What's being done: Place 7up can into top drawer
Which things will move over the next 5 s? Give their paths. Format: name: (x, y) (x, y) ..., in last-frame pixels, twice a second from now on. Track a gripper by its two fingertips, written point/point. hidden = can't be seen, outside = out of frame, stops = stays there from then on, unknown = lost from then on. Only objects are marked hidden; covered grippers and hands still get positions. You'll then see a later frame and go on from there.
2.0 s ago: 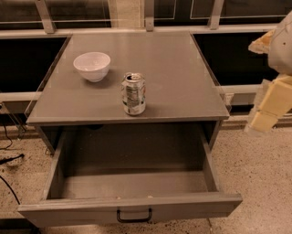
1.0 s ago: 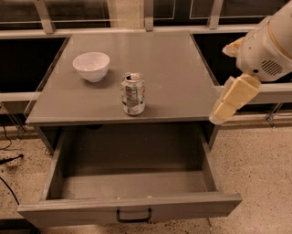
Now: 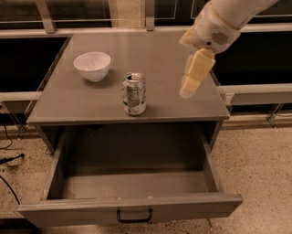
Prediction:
robot gripper: (184, 95)/(180, 42) (175, 97)/(170, 45) (173, 98)/(168, 47) (166, 102)/(161, 53) (158, 105)/(154, 57) (150, 107)/(147, 61) (144, 109)/(141, 64) (139, 111)/(137, 65) (134, 113)/(133, 66) (130, 109)/(131, 69) (127, 105)/(128, 72)

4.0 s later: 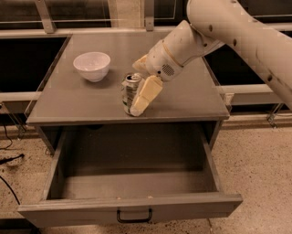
silver 7up can: (134, 94) (134, 94) (134, 94) (134, 94) (135, 94) (137, 91) (141, 92) (145, 109) (147, 122) (149, 133) (148, 143)
robot gripper: (134, 113)/(133, 66) (130, 109)/(131, 69) (127, 105)/(128, 72) (125, 101)/(127, 75) (125, 100)/(126, 76) (127, 97)/(129, 72) (130, 99)/(133, 73) (133, 116)/(136, 89) (135, 129)/(138, 102) (137, 140)/(141, 113) (137, 152)/(141, 124)

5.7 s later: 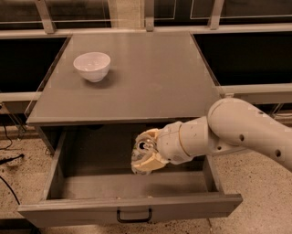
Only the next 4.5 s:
silver 7up can: (144, 157) (142, 157) (141, 160) (143, 162) (147, 166) (149, 169) (149, 170) stops
robot gripper: (134, 167)/(137, 138) (132, 168)/(135, 140) (131, 170)/(133, 143) (133, 174)/(135, 147) (138, 177)/(139, 152) (141, 180)/(142, 155) (141, 181)/(142, 156) (142, 183)/(143, 154) (143, 188)/(146, 147) (145, 193)/(149, 141)

